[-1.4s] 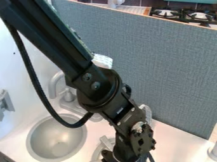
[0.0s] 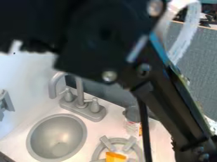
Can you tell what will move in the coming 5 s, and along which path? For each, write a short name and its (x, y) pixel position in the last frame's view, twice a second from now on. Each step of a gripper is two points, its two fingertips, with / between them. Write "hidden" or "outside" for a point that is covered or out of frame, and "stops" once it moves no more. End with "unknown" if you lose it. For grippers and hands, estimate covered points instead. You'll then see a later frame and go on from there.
black robot gripper: outside outside outside outside outside outside outside outside outside (53, 149)/(74, 160) (68, 118)/(85, 130)

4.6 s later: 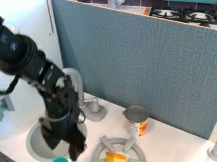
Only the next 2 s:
black robot gripper: (53, 149)/(74, 160) (68, 118)/(86, 129) (69, 115)/(86, 126) (69, 111)/(86, 122) (70, 110)/(86, 120)

